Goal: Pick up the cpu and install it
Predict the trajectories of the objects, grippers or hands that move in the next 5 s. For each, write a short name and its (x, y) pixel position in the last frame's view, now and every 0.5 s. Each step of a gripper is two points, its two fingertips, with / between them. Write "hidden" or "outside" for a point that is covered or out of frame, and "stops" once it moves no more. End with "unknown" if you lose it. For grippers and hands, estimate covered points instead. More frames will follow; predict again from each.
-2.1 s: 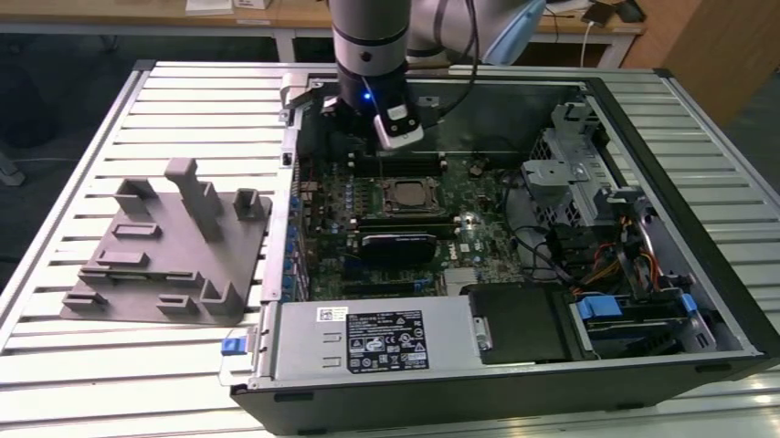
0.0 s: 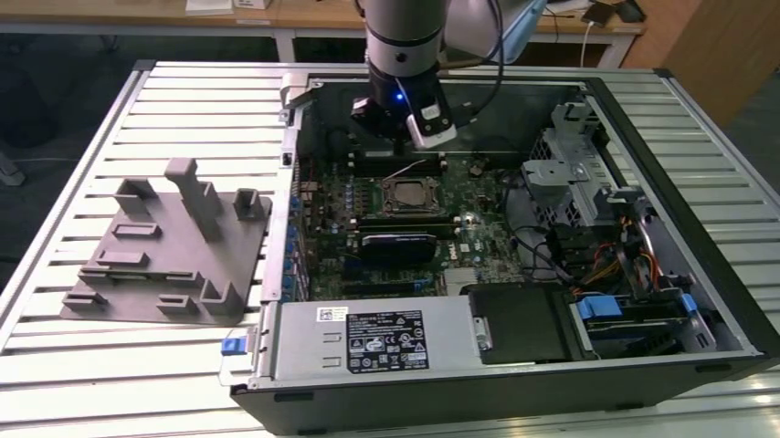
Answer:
gripper: (399, 155)/(398, 155) (404, 156)/(404, 156) (406, 159)/(406, 159) (407, 162)/(407, 162) (409, 164)/(409, 164) (411, 166)/(411, 166) stops

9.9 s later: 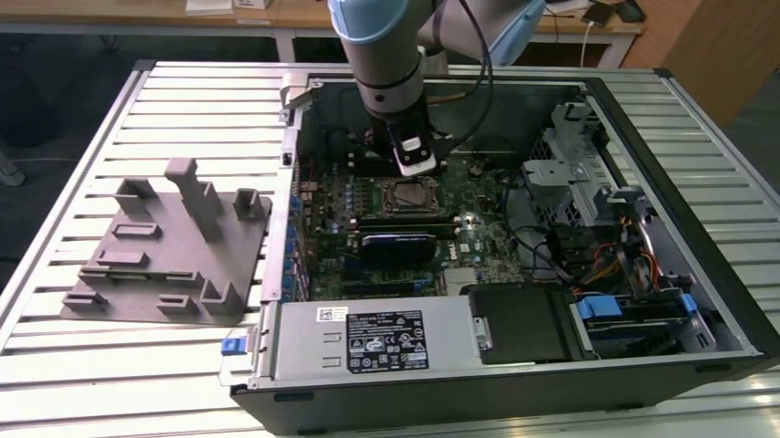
gripper: (413, 176)/(413, 176) (413, 176)/(413, 176) (413, 173)/(413, 173) (414, 167)/(414, 167) (415, 161)/(415, 161) (416, 160)/(415, 160) (415, 162)/(415, 162) (414, 167)/(414, 167) (411, 172)/(410, 172) (407, 175)/(407, 175) (406, 177)/(406, 177)

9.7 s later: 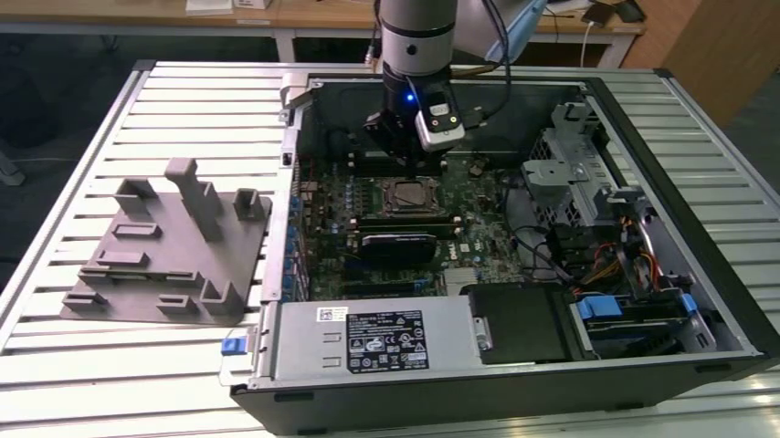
gripper: (411, 180)/(410, 179) (411, 180)/(410, 180) (411, 182)/(411, 182) (412, 187)/(411, 187) (413, 192)/(412, 192) (413, 197)/(413, 197) (414, 202)/(414, 202) (413, 206)/(413, 206) (408, 209)/(408, 209) (405, 211)/(404, 211) (402, 212)/(402, 212)

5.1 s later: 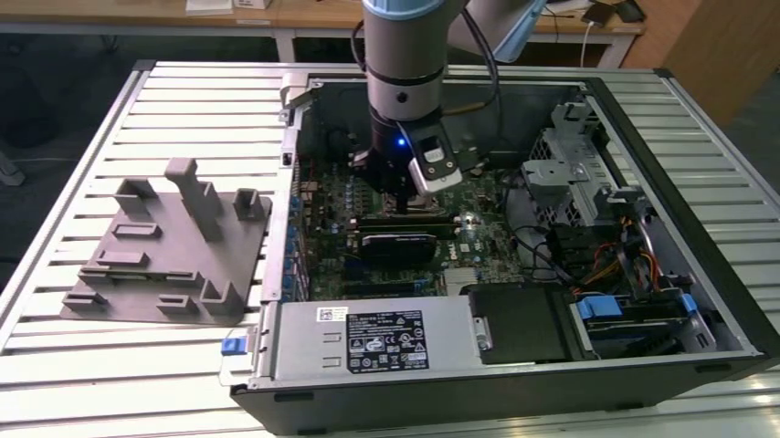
gripper: (402, 213)/(401, 213) (401, 213)/(400, 213) (396, 214)/(396, 214) (393, 215)/(392, 215) (385, 216)/(385, 216) stops

